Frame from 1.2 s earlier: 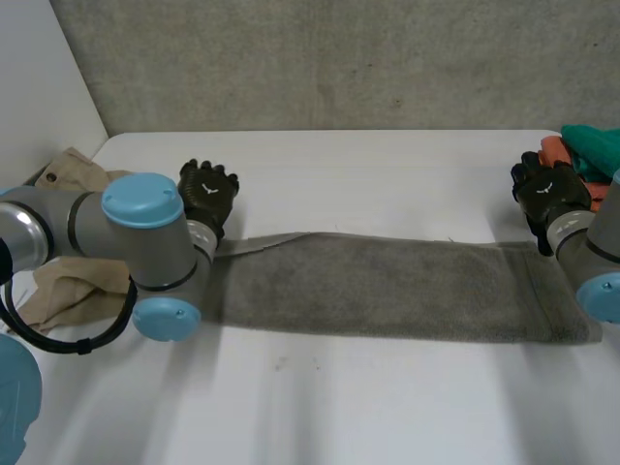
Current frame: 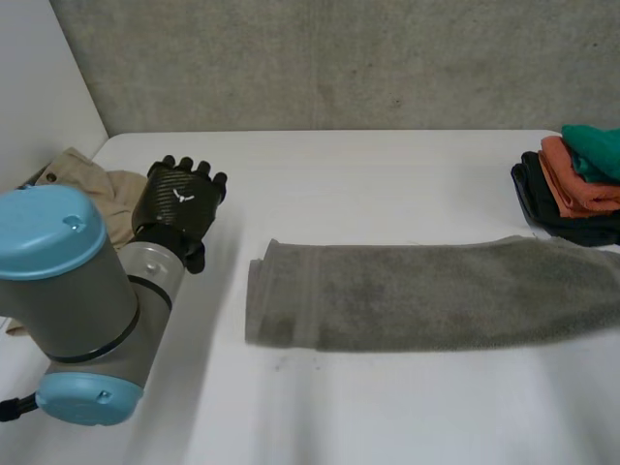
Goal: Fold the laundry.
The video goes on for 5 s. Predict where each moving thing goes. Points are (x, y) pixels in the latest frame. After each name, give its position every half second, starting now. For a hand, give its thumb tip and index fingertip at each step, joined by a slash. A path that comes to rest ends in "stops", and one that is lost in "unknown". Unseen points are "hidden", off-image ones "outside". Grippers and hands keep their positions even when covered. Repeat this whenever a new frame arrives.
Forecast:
grey towel: (446, 294) (360, 297) (346, 301) (322, 302) (312, 308) (306, 313) (302, 312) (298, 307) (308, 280) (408, 195) (599, 46)
left robot hand: (196, 268)/(221, 178) (186, 266)/(208, 170) (215, 271)/(240, 176) (209, 269)/(233, 171) (273, 288)/(289, 187) (261, 352)/(276, 259) (277, 316)/(319, 220) (299, 268)/(367, 165) (292, 270)/(357, 165) (266, 249)/(325, 145) (262, 242)/(317, 137)
right robot hand: outside (390, 282)/(350, 230) (405, 318)/(375, 274) (320, 331)/(300, 302) (357, 306)/(334, 233) (343, 332)/(318, 257) (335, 365)/(302, 287) (334, 380)/(295, 301) (336, 324)/(309, 264) (382, 246)/(373, 189) outside

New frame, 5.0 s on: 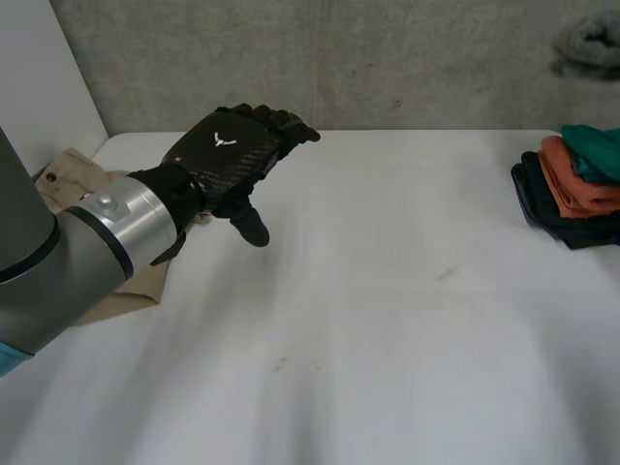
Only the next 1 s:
grey towel: (599, 46) (597, 128) (597, 139)
robot's left hand: (269, 163) (269, 177) (274, 167)

